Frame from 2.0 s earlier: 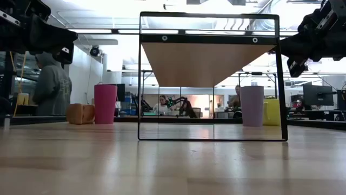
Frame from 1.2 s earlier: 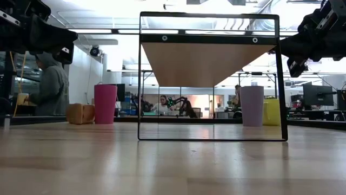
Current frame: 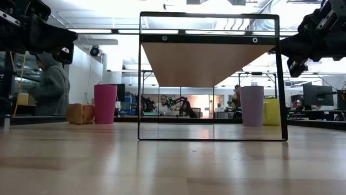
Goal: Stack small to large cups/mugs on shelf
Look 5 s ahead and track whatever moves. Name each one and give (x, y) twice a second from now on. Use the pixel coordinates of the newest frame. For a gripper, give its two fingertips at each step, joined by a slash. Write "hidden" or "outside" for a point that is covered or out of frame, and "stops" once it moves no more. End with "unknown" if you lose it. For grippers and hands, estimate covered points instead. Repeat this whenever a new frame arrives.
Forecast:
robot's right gripper: (268, 48)/(268, 48) (268, 48)/(268, 48) (268, 48)/(268, 48) (268, 48)/(268, 48) (268, 48)/(268, 48) (268, 48)/(268, 48) (268, 48)/(268, 48) (268, 48)/(268, 48) outside outside outside

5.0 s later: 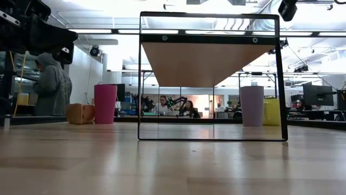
lavender cup: (252, 106) (252, 106) (252, 106) (252, 106) (252, 106) (252, 106) (252, 106) (251, 106) (250, 106) (248, 96) (248, 50)
robot's left gripper: (75, 35)/(75, 35) outside outside outside outside outside outside outside outside outside outside
robot's right gripper: outside outside outside outside outside (249, 5)/(252, 15) (262, 61)/(275, 62) (256, 84)/(268, 83) (253, 95)/(263, 94) (257, 91)/(258, 91) (263, 47)/(263, 47)

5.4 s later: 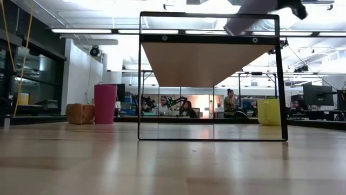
lavender cup: (247, 12) hidden hidden (221, 22) (215, 50) hidden hidden hidden hidden hidden hidden
robot's right gripper: (263, 13)/(263, 13) outside outside (236, 22)/(236, 22) (221, 43)/(221, 43) (219, 50)/(219, 50) (216, 50)/(217, 50) (212, 49)/(218, 51) (210, 47)/(215, 49) (235, 20)/(239, 22) outside

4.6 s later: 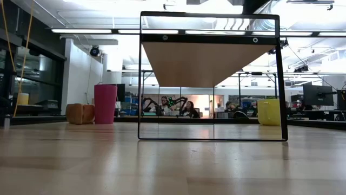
robot's left gripper: outside outside outside outside (110, 41)/(119, 36) (110, 77)/(119, 76) (112, 89)/(121, 89) (112, 90)/(121, 90) (107, 96)/(117, 97) (115, 96)/(118, 96) (131, 57)/(131, 57)
robot's right gripper: (243, 16)/(247, 18) outside outside outside outside stops

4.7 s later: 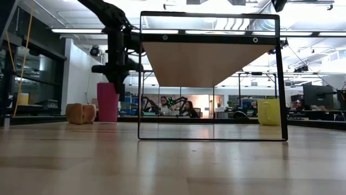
pink cup: (108, 102) hidden hidden hidden hidden hidden (153, 22) hidden hidden hidden hidden
robot's left gripper: (118, 93)/(118, 93) (132, 22)/(132, 22) outside outside outside outside (159, 7)/(159, 7) (169, 42)/(169, 42) (171, 45)/(172, 44) (173, 46)/(178, 44) (175, 40)/(183, 36)

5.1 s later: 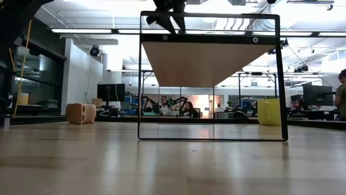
robot's left gripper: (175, 34)/(183, 30) (177, 6)/(178, 5) (172, 33)/(172, 33) (174, 55)/(174, 55) (171, 56)/(171, 56) (163, 42)/(163, 42) outside outside outside outside outside

